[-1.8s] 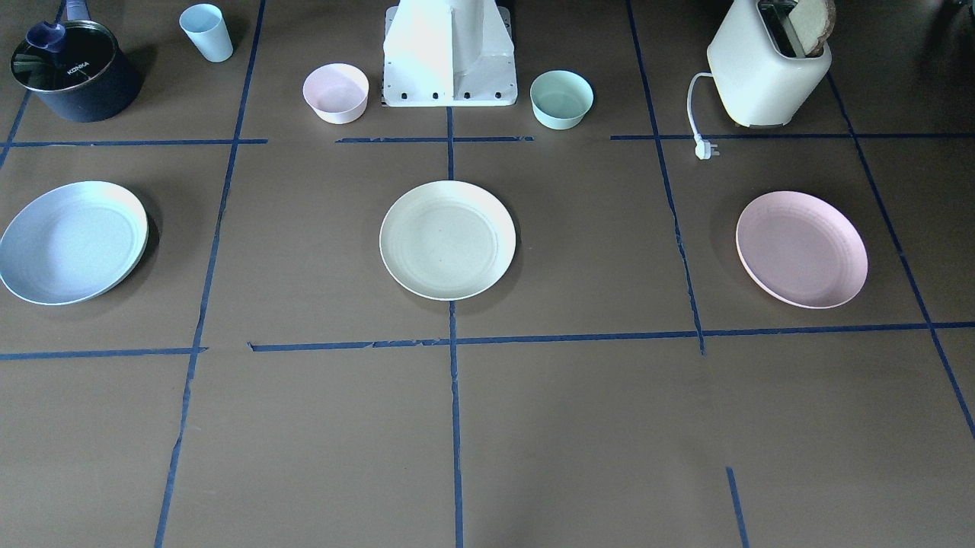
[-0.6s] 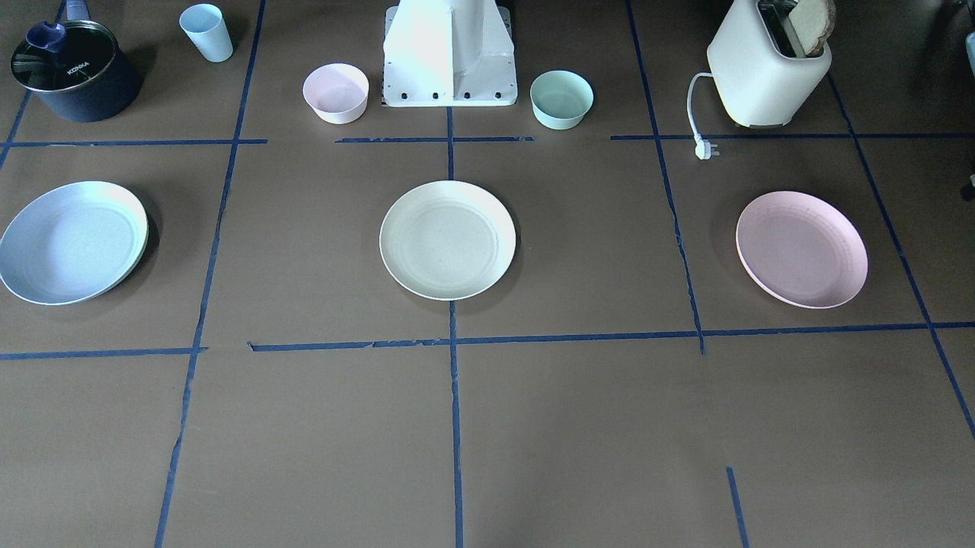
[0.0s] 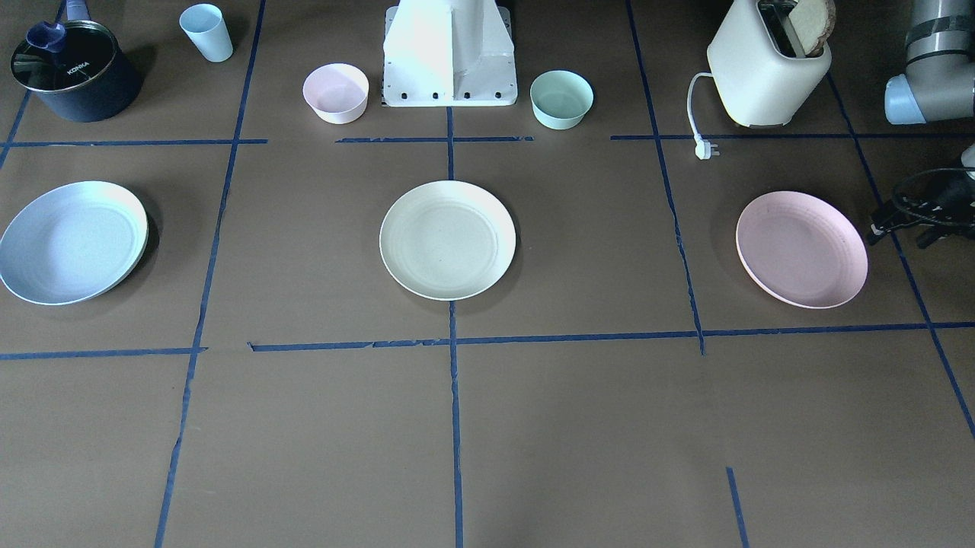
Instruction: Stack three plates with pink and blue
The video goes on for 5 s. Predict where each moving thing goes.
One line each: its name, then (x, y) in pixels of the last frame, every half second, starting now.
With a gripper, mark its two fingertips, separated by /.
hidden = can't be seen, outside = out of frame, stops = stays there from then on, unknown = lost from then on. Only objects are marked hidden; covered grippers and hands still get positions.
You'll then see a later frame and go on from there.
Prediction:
pink plate: (801, 250) (801, 250) (801, 250) (784, 251) (749, 253) (714, 256) (578, 246) (481, 239) (462, 238) (445, 237) (445, 237)
right gripper: (868, 233)/(874, 242) (861, 237)/(867, 245) (854, 241)/(859, 248) (835, 244)/(840, 250) (805, 244)/(810, 251) (775, 244)/(780, 251) (641, 233)/(645, 240) (545, 225)/(548, 232) (525, 220)/(529, 230) (507, 215)/(512, 228) outside

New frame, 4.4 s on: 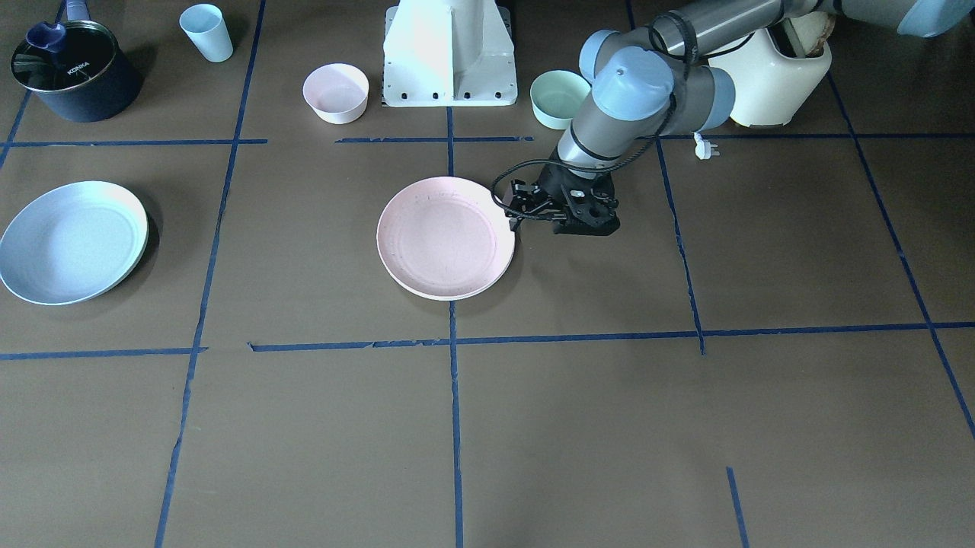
light blue plate: (72, 242) (72, 242) (72, 242) (72, 242) (72, 242) (72, 242) (80, 243) (99, 244) (142, 245) (268, 246) (393, 246)
left gripper: outside outside outside outside outside outside (43, 241)/(12, 248) (48, 242)/(30, 248) (80, 242)/(72, 248) (206, 241)/(199, 247) (332, 241)/(326, 247)

